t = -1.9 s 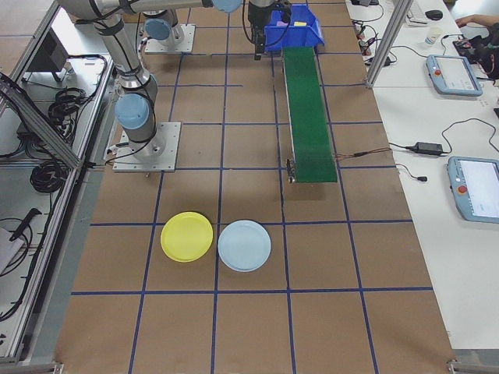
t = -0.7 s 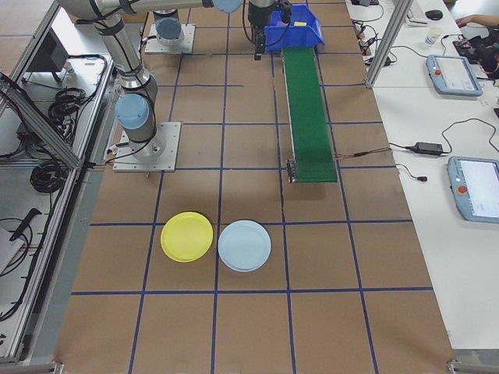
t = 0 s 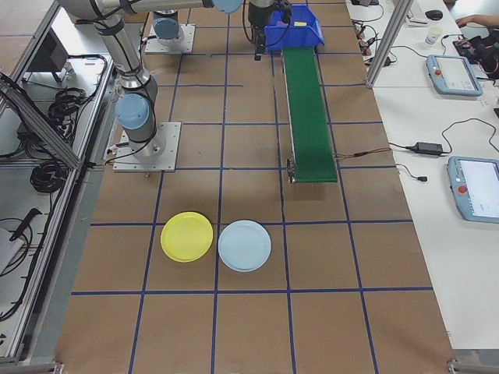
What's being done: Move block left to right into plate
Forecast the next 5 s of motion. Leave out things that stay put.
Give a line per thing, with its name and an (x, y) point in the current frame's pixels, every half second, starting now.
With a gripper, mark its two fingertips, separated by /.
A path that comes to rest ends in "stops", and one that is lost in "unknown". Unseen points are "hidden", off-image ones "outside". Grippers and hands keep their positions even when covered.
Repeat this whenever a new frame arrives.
purple block: hidden hidden hidden hidden hidden hidden hidden (293, 13) (296, 21) (301, 36) (302, 48)
robot's left gripper: outside/(278, 1) (278, 7)/(277, 15) (275, 15)/(275, 23) (278, 18)/(278, 27) (282, 25)/(281, 34) (282, 33)/(282, 36) (285, 12)/(284, 14) (281, 1)/(281, 3) (295, 26)/(295, 29) (302, 37)/(301, 46) (299, 40)/(300, 48)

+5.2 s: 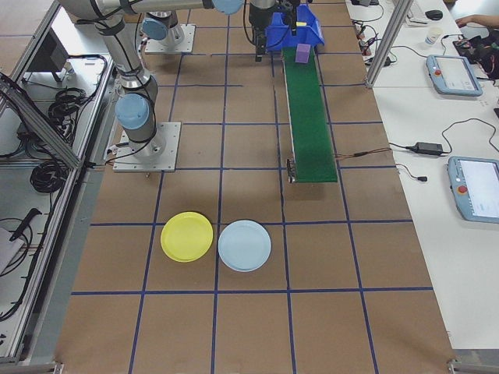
purple block: (302, 53) hidden hidden hidden hidden hidden (308, 79) (309, 84) hidden hidden hidden
yellow block: (300, 28) hidden hidden hidden (300, 28) (299, 22) (297, 11) (290, 13) (293, 31) (295, 45) (297, 51)
robot's left gripper: (296, 28)/(296, 38) (294, 3)/(293, 15) (299, 9)/(298, 20) (303, 15)/(302, 25) (304, 20)/(303, 30) (305, 28)/(305, 32) (307, 13)/(307, 17) (298, 1)/(297, 5) (299, 24)/(298, 28) (302, 40)/(301, 44) (303, 39)/(300, 47)
robot's right gripper: (256, 45)/(258, 61) (259, 49)/(261, 66) (271, 68)/(270, 85) (287, 92)/(287, 111) (296, 108)/(298, 128) (300, 117)/(302, 138) (303, 122)/(304, 144) (305, 122)/(305, 144) (307, 124)/(308, 146) (310, 125)/(312, 147) (314, 125)/(312, 146)

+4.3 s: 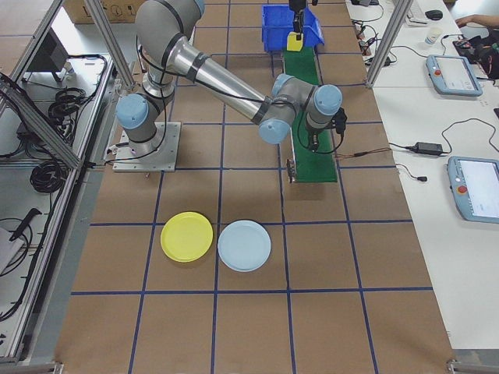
purple block: hidden hidden (312, 109) (312, 113) (313, 119) (313, 125) (314, 131) (315, 136) (316, 141) (316, 146) (310, 150)
yellow block: (295, 42) (296, 48) (298, 54) (299, 60) (300, 66) (301, 70) (301, 75) (302, 79) (303, 83) (303, 87) (304, 93)
robot's left gripper: (302, 35)/(300, 38) (303, 39)/(300, 47) (304, 36)/(301, 44) (293, 12)/(292, 22) outside outside outside outside outside outside outside
robot's right gripper: (308, 125)/(309, 146) (312, 125)/(312, 147) (317, 124)/(314, 145) (319, 122)/(314, 143) (319, 122)/(314, 143) (320, 120)/(314, 141) (320, 120)/(314, 141) (320, 121)/(314, 142) (318, 131)/(315, 144) (320, 143)/(319, 150) (310, 148)/(310, 155)

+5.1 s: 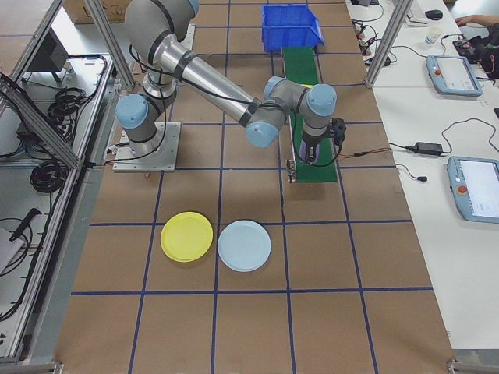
purple block: (309, 151) (282, 182) (255, 212) (235, 235) stops
yellow block: (304, 93) (305, 100) (306, 107) (307, 113) (308, 118) (309, 124) (309, 130) (310, 136) (311, 143) (313, 150) (285, 162)
robot's right gripper: (306, 152)/(306, 159) (278, 187)/(279, 196) (249, 219)/(250, 242) (243, 224)/(243, 250) (272, 197)/(272, 222) (304, 145)/(301, 167) (313, 121)/(307, 142) (315, 122)/(308, 143) (315, 127)/(308, 147) (312, 144)/(310, 152) (306, 152)/(305, 158)

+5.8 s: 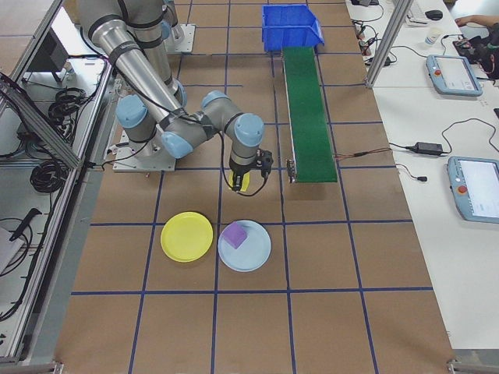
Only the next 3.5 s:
yellow block: (239, 180) (224, 195) (209, 210) (194, 225) stops
robot's right gripper: (248, 172)/(247, 179) (210, 199)/(209, 207) (195, 212)/(189, 236) (199, 209)/(193, 233) (238, 171)/(234, 192) (275, 106)/(274, 123) (268, 49)/(268, 66) (261, 48)/(260, 63)

